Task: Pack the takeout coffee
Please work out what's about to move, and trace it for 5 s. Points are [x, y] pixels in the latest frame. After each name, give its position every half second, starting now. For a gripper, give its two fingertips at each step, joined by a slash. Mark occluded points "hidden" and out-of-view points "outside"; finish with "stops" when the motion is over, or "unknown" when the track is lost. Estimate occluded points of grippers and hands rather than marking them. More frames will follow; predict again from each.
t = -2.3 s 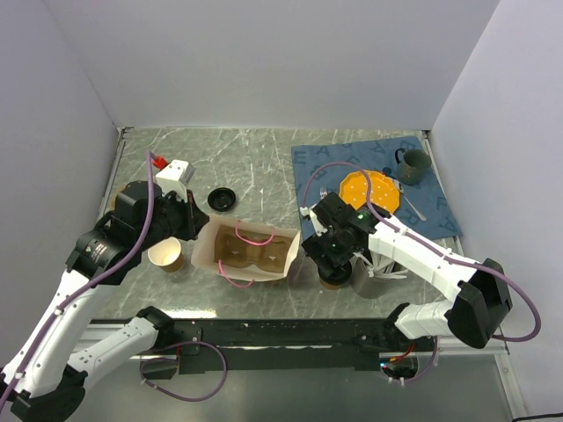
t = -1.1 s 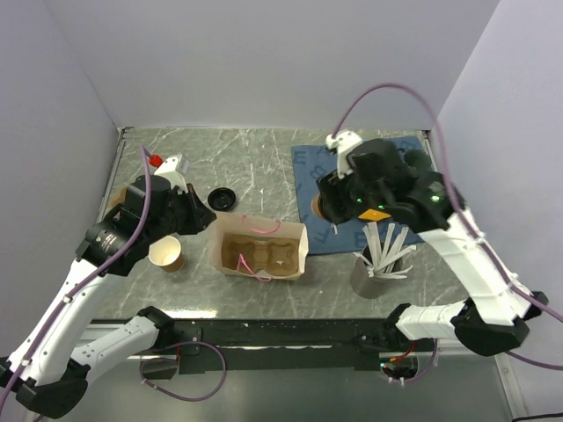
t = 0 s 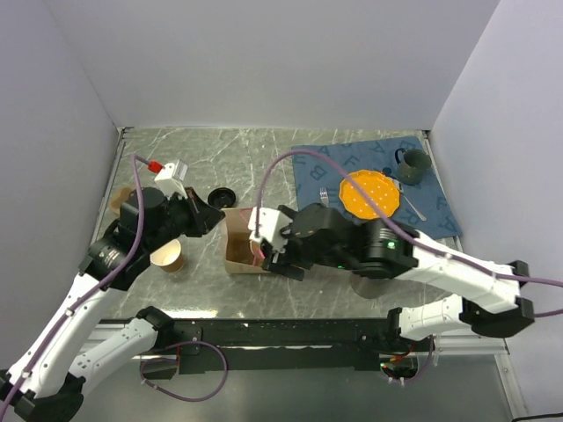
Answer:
paper bag with pink handles: [265, 242] [264, 237] [274, 233] stops
brown coffee cup with black lid: [267, 245] [271, 237] [283, 230] [275, 233] [277, 232] [279, 231] [281, 230] hidden hidden hidden hidden
brown cardboard cup carrier: [263, 251] [265, 243] [271, 241] [271, 243] [272, 240] [273, 238] [274, 236] hidden hidden hidden hidden
robot's left gripper: [223, 213]/[223, 213] [226, 212]/[226, 212] [231, 212]/[231, 212] [230, 218]/[230, 218] [239, 226]/[239, 226] [240, 223]/[240, 223] [239, 223]/[239, 223] [240, 226]/[240, 226] [240, 227]/[240, 227] [240, 228]/[240, 228] [242, 223]/[242, 223]
robot's right gripper: [276, 260]/[284, 229] [276, 258]/[283, 230] [292, 251]/[303, 223] [279, 256]/[286, 228] [276, 251]/[281, 224] [275, 250]/[278, 224] [288, 243]/[292, 218] [294, 246]/[296, 222] [292, 247]/[295, 223] [292, 244]/[295, 220] [291, 242]/[296, 219]

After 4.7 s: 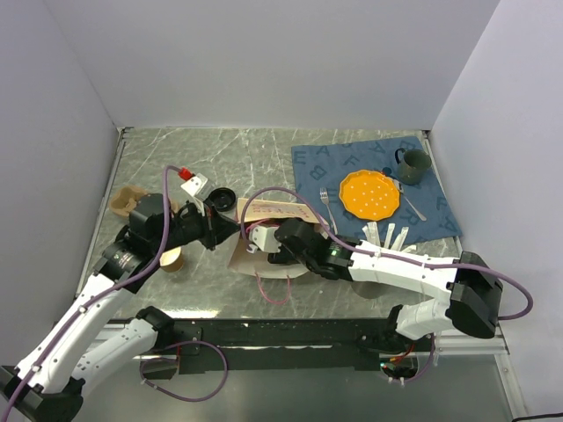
brown cardboard cup carrier: hidden hidden hidden hidden hidden hidden [276, 233] [277, 238] [280, 248] [278, 257] [273, 261]
robot's left gripper: [241, 226]/[241, 226] [242, 223]/[242, 223] [242, 223]/[242, 223] [240, 224]/[240, 224] [239, 225]/[239, 225] [238, 224]/[238, 224] [240, 221]/[240, 221] [240, 219]/[240, 219] [235, 221]/[235, 221] [229, 225]/[229, 225] [222, 223]/[222, 223]
robot's right gripper: [292, 242]/[296, 219] [291, 241]/[296, 218] [290, 238]/[296, 216] [287, 238]/[295, 216] [285, 237]/[294, 215] [285, 234]/[293, 213] [289, 238]/[298, 214] [296, 247]/[304, 221] [297, 257]/[305, 230] [292, 262]/[298, 236] [285, 259]/[291, 232]

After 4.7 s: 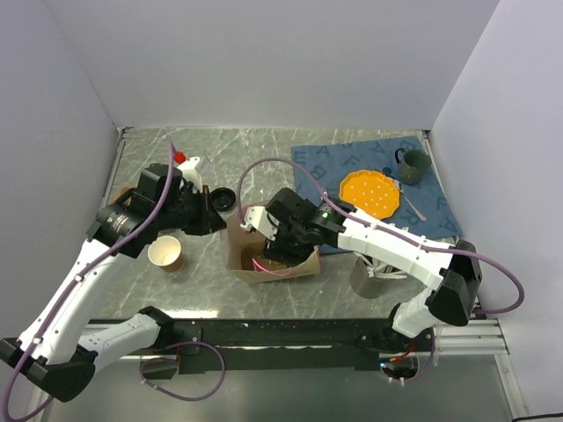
paper bag with pink handles: [271, 246] [268, 248] [265, 250] [262, 252] [256, 254] [253, 255] [254, 256] [255, 260] stops
brown cardboard cup carrier: [274, 260] [272, 261] [269, 263] [267, 264] [262, 266] [260, 266] [259, 267] stops
robot's left gripper: [225, 224]/[225, 224] [221, 222]/[221, 222] [220, 220]/[220, 220] [219, 219]/[219, 219] [213, 219]/[213, 219] [205, 218]/[214, 218] [197, 203]/[219, 201] [192, 206]/[211, 204] [211, 214]/[225, 221] [224, 216]/[235, 228] [231, 216]/[237, 224]
robot's right gripper: [288, 261]/[294, 234] [285, 262]/[291, 235] [282, 262]/[287, 239] [276, 268]/[279, 248] [269, 271]/[271, 251] [265, 269]/[267, 252] [265, 270]/[267, 249] [266, 272]/[266, 255] stops

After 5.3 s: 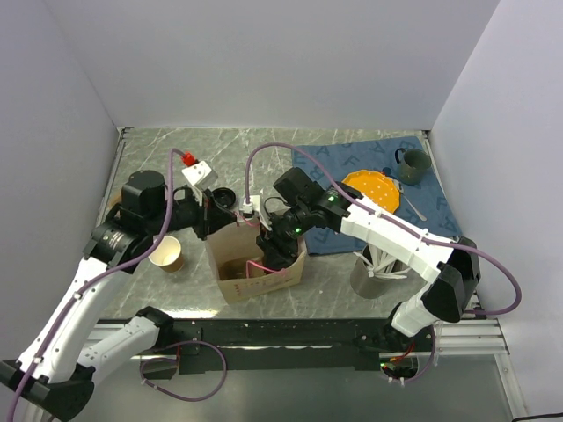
robot's left gripper: [236, 217]/[236, 217] [236, 212]/[236, 212] [235, 210]/[235, 210] [235, 210]/[235, 210] [235, 210]/[235, 210] [235, 210]/[235, 210] [234, 210]/[236, 211] [216, 192]/[240, 208] [171, 190]/[202, 197] [169, 196]/[200, 201] [167, 194]/[199, 202]
robot's right gripper: [265, 271]/[265, 255] [266, 271]/[266, 254] [270, 272]/[269, 255] [275, 278]/[273, 262] [270, 265]/[271, 250] [269, 255]/[272, 241] [274, 242]/[280, 228] [296, 216]/[308, 204] [341, 219]/[360, 215] [348, 242]/[363, 239] [356, 251]/[360, 250]

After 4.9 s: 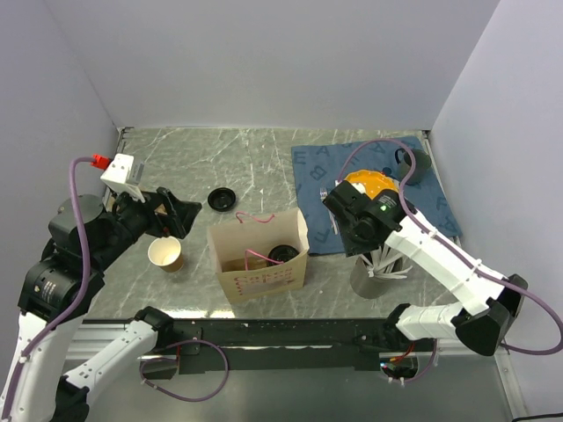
white wrapped straw: [365, 263] [363, 254] [355, 231] [341, 200] [308, 208] [279, 217] [269, 219] [263, 219] hidden hidden hidden
robot's left gripper: [167, 195]/[200, 202] [166, 193]/[199, 201] [166, 191]/[199, 200] [164, 181]/[198, 189] [163, 178]/[198, 184] [159, 181]/[194, 188] [157, 183]/[192, 189] [153, 185]/[189, 190] [153, 186]/[188, 190] [151, 190]/[187, 194] [162, 192]/[191, 197]
robot's right gripper: [354, 252]/[362, 250] [356, 238]/[356, 238] [348, 205]/[348, 205] [371, 182]/[371, 182] [338, 191]/[338, 191] [303, 205]/[303, 205] [299, 195]/[299, 195] [302, 184]/[302, 184] [283, 222]/[283, 222] [294, 209]/[315, 197] [322, 197]/[354, 193]

